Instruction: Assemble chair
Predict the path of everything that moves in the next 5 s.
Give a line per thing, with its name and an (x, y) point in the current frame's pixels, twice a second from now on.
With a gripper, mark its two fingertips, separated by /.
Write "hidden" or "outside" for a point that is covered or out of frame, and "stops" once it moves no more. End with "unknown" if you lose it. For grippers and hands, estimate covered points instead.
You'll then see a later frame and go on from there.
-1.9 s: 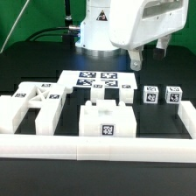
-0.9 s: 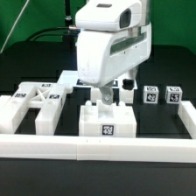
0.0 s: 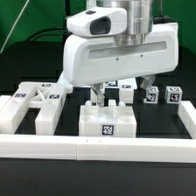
white chair seat: (108, 120) (108, 120) (108, 120) (108, 120) (105, 121) (107, 122) (125, 125) (149, 129) (158, 129) (157, 129) (156, 129)
gripper: (107, 105)/(139, 99) (107, 109)/(143, 106) (106, 119)/(141, 117) (110, 125)/(143, 122) (124, 124)/(130, 123) (126, 124)/(128, 124) (152, 130)/(154, 130) (175, 134)/(176, 134) (183, 134)/(185, 134) (179, 134)/(184, 133) (147, 128)/(181, 126)

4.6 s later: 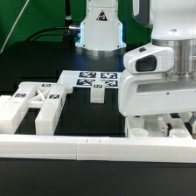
gripper: (175, 134)/(182, 134) (143, 120)/(177, 118) (119, 88)/(153, 86) (119, 89)/(154, 87) (105, 91)/(137, 90) (109, 90)/(141, 88) (115, 89)/(145, 87) (111, 89)/(141, 85) (111, 87)/(140, 84) (109, 92)/(139, 90) (113, 96)/(141, 93)

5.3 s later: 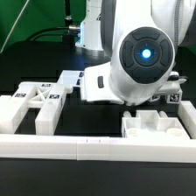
white chair leg: hidden hidden hidden hidden (146, 67) (155, 64) (161, 65) (171, 66) (184, 69) (188, 82) (180, 93)
gripper: (112, 97)/(140, 94) (118, 96)/(134, 95) (122, 88)/(135, 86) (131, 71)/(145, 70) (139, 67)/(154, 65) (145, 71)/(160, 69) (157, 63)/(174, 62) (167, 59)/(185, 58) (176, 61)/(194, 60) (182, 69)/outside (173, 84)/(190, 84)

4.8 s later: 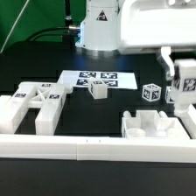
white chair leg: (186, 87) (180, 94) (180, 102) (179, 107) (179, 109) (179, 111) (178, 111) stops
gripper: (175, 82)/(193, 82) (172, 84)/(190, 84) (174, 95)/(190, 94) (173, 98)/(190, 98) (174, 100)/(191, 99) (173, 104)/(189, 103) (167, 105)/(194, 103) (166, 93)/outside (166, 79)/outside (161, 88)/outside (163, 96)/outside

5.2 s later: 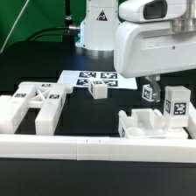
white chair seat: (152, 128) (151, 128) (156, 127) (158, 127) (167, 128) stops
white chair leg: (177, 111) (176, 110) (180, 110) (182, 110) (190, 112) stops
gripper: (162, 99)/outside (172, 98)/(188, 95) (173, 97)/(191, 96) (174, 97)/(193, 97) (181, 97)/outside (178, 96)/outside (179, 94)/outside (183, 99)/outside (176, 103)/outside (185, 101)/outside (183, 101)/outside

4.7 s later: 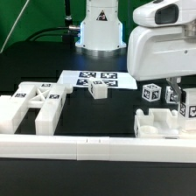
gripper: (184, 101)/outside (183, 101)/outside (184, 99)/outside (186, 100)/outside (177, 97)/outside (176, 100)/outside (176, 105)/outside (176, 106)/outside (183, 104)/outside (183, 103)/outside (184, 102)/outside

